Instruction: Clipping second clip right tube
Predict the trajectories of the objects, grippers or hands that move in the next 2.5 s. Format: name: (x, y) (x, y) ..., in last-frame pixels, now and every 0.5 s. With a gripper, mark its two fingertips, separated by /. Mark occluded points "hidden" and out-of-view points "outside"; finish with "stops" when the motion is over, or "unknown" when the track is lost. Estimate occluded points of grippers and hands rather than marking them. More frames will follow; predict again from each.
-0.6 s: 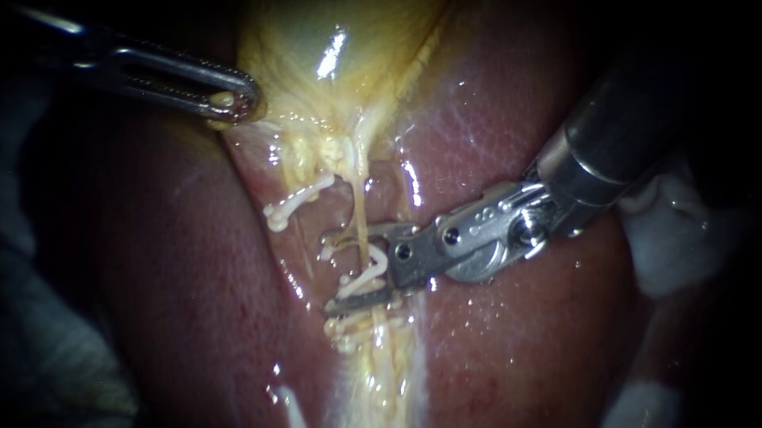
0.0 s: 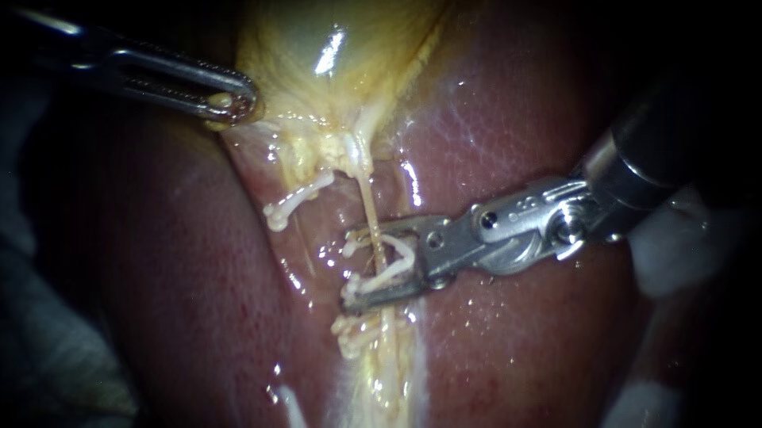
white surgical clip: (380, 264) (373, 288) (361, 294) (357, 296) stops
thin pale tissue tube: (377, 244) (363, 246) stops
right gripper: (348, 239)/(343, 308) (338, 271)/(343, 334) (321, 281)/(331, 339) (315, 285)/(324, 332) (310, 296)/(317, 325) (307, 303)/(313, 321)

